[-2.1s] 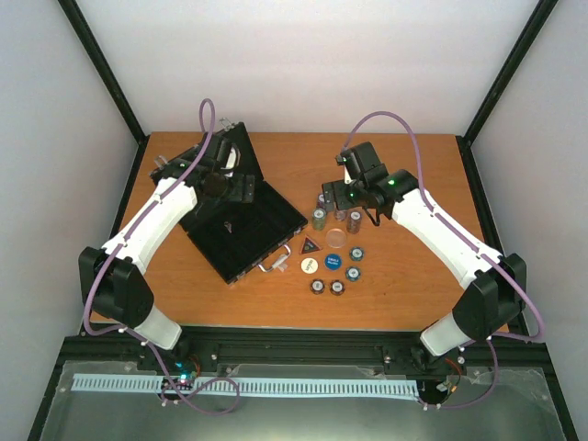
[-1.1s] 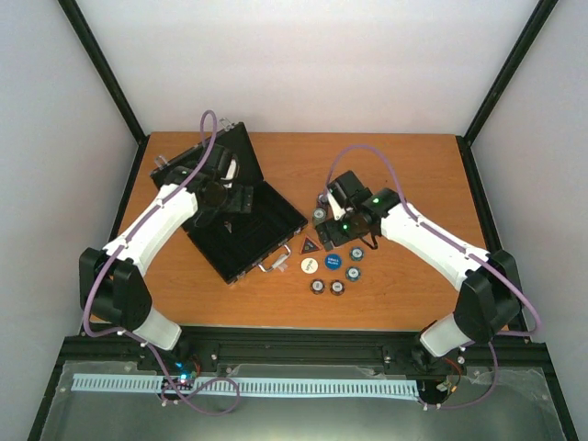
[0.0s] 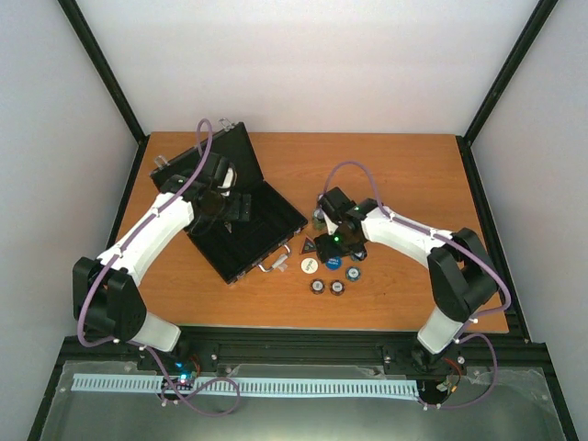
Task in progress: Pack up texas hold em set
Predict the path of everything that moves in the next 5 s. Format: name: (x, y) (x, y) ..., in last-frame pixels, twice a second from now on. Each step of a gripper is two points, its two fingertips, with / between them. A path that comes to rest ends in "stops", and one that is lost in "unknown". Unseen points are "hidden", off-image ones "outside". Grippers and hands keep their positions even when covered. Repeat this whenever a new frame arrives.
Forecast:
blue round button: (333, 262) (333, 262) (333, 262) (333, 262) (333, 262) (333, 262) (333, 262) (333, 262) (335, 261) (335, 255) (316, 230)
robot's left gripper: (216, 213)/(250, 212) (216, 216)/(250, 215) (215, 216)/(249, 216) (215, 217)/(248, 217) (215, 218)/(249, 218) (215, 218)/(249, 219) (215, 221)/(248, 221) (213, 223)/(247, 223) (213, 222)/(247, 223) (211, 222)/(245, 223) (196, 220)/(232, 220)
robot's right gripper: (319, 257)/(342, 251) (321, 263)/(343, 256) (321, 264)/(343, 257) (322, 264)/(343, 256) (321, 265)/(342, 257) (320, 266)/(341, 259) (321, 266)/(340, 259) (324, 266)/(342, 259) (326, 264)/(340, 259) (326, 257)/(340, 251) (306, 229)/(321, 224)

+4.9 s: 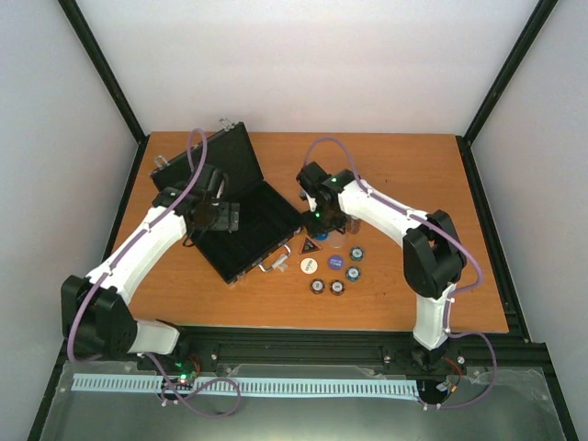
blue round button: (320, 232) (291, 221) (264, 225) (258, 232) (261, 237) stops
robot's left gripper: (199, 219)/(235, 219) (180, 224)/(218, 219) (170, 228)/(208, 221) (168, 231)/(207, 223) (168, 232)/(207, 224) (169, 233)/(207, 226) (169, 233)/(207, 226) (168, 234)/(206, 227) (168, 234)/(206, 227) (172, 238)/(210, 231) (174, 239)/(211, 232)
robot's right gripper: (311, 234)/(326, 229) (278, 218)/(292, 213) (255, 227)/(268, 221) (250, 235)/(262, 229) (252, 239)/(265, 233) (250, 240)/(269, 229) (246, 241)/(271, 226) (240, 234)/(266, 220) (280, 246)/(308, 228) (319, 270)/(346, 256) (322, 263)/(347, 253)

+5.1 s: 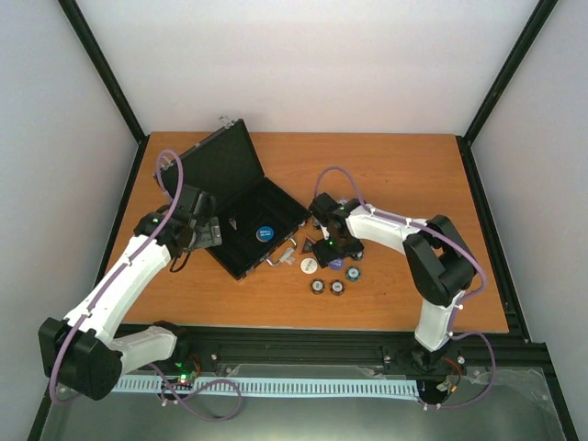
purple round button: (335, 262) (335, 262) (335, 262) (336, 262) (335, 261) (382, 267) (413, 272) (419, 272) stops
robot's left gripper: (174, 239)/(211, 232) (176, 238)/(213, 231) (176, 238)/(213, 231) (176, 238)/(213, 231) (177, 238)/(214, 231) (177, 238)/(214, 231) (176, 237)/(213, 230) (179, 236)/(216, 229) (187, 238)/(223, 232) (190, 242)/(225, 236) (192, 244)/(227, 239)
robot's right gripper: (322, 263)/(347, 252) (323, 264)/(344, 255) (325, 263)/(342, 256) (328, 264)/(342, 258) (329, 266)/(342, 260) (313, 242)/(325, 237) (299, 239)/(321, 230) (334, 230)/(369, 225) (396, 250)/(428, 266) (409, 260)/(438, 280) (415, 264)/(436, 279)

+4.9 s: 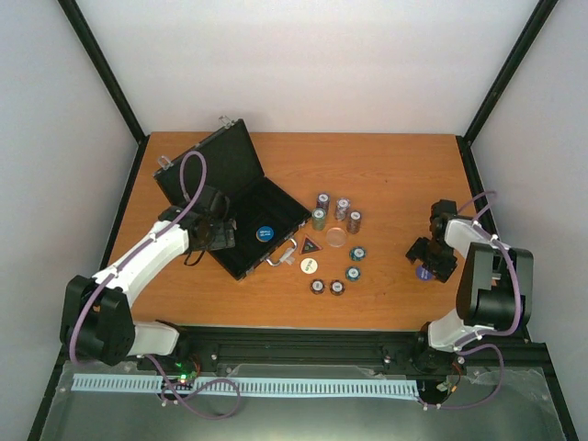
purple round button: (424, 273) (424, 273) (424, 273) (425, 275) hidden hidden (406, 225) (407, 225) (410, 225) (407, 225) (392, 219)
robot's right gripper: (414, 263)/(436, 279) (416, 264)/(436, 279) (413, 268)/(434, 283) (418, 274)/(431, 283) (403, 265)/(416, 273) (379, 242)/(400, 253) (387, 226)/(416, 240) (393, 224)/(418, 235) (400, 224)/(419, 232) (401, 224)/(415, 230) (389, 220)/(403, 227)

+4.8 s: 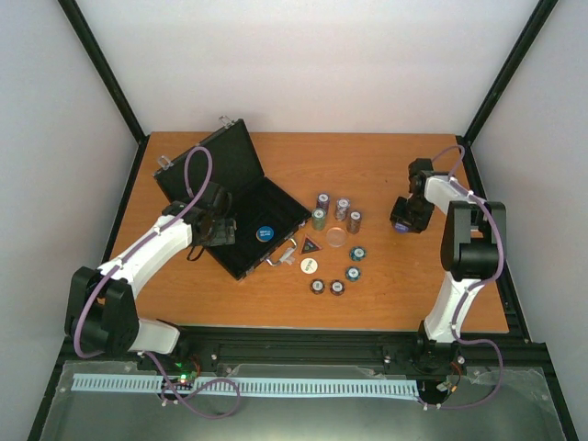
purple round button: (401, 225) (378, 211) (331, 206) (287, 210) (268, 223) (264, 233) stops
robot's left gripper: (191, 238)/(226, 235) (191, 238)/(226, 235) (191, 236)/(226, 233) (189, 231)/(225, 228) (181, 229)/(218, 224) (175, 236)/(212, 230) (175, 236)/(212, 230) (176, 235)/(213, 230) (178, 236)/(215, 231) stops
robot's right gripper: (393, 224)/(407, 231) (376, 212)/(390, 218) (327, 200)/(341, 204) (281, 208)/(295, 209) (258, 225)/(272, 225) (255, 235)/(269, 234) (258, 235)/(274, 234) (254, 232)/(275, 230) (261, 224)/(292, 216) (297, 266)/(326, 251) (299, 273)/(327, 257)

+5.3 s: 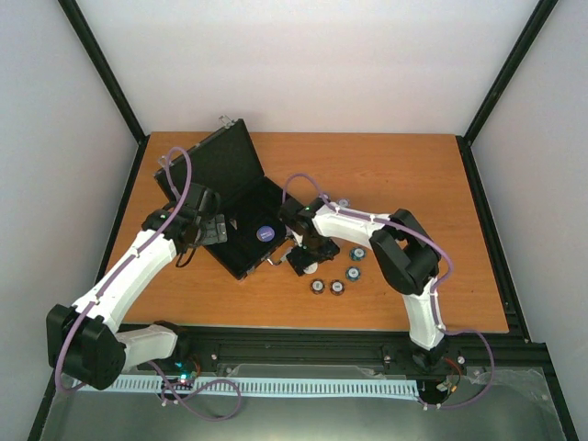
white dealer button: (309, 266) (309, 266) (309, 266) (301, 251) (285, 240) (269, 232) stops
robot's right gripper: (300, 274)/(325, 259) (299, 271)/(318, 259) (301, 270)/(315, 262) (291, 254)/(305, 246) (267, 235)/(280, 228) (257, 234)/(270, 226) (256, 234)/(269, 227) (257, 233)/(270, 227) (261, 235)/(274, 228) (260, 239)/(278, 229) (256, 229)/(282, 215)

